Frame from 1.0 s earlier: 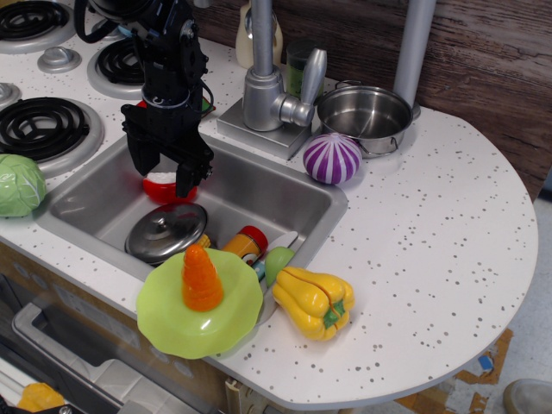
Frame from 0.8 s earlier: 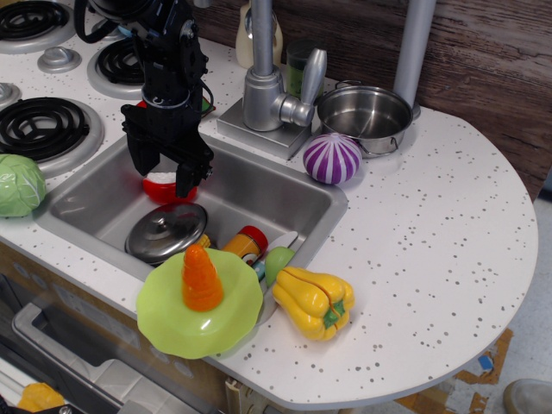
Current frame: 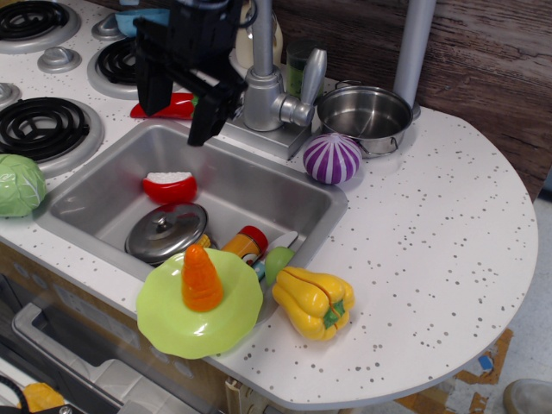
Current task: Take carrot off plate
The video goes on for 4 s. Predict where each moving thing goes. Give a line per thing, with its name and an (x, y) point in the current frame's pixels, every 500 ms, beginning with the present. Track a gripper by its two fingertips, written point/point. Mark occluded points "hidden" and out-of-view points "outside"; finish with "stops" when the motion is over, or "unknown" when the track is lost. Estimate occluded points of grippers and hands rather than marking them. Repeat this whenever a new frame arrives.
orange toy carrot: (201, 280) (201, 280) (201, 280) (201, 280) (202, 281) (181, 277) (109, 240) (110, 260) (116, 268)
black robot gripper: (151, 115)/(195, 145) (160, 164)/(217, 194) (160, 230)/(223, 257) (163, 254)/(223, 279) (174, 269)/(215, 285) (159, 269)/(190, 281) (87, 228)/(116, 242) (85, 249)/(116, 264) (90, 251)/(133, 271)

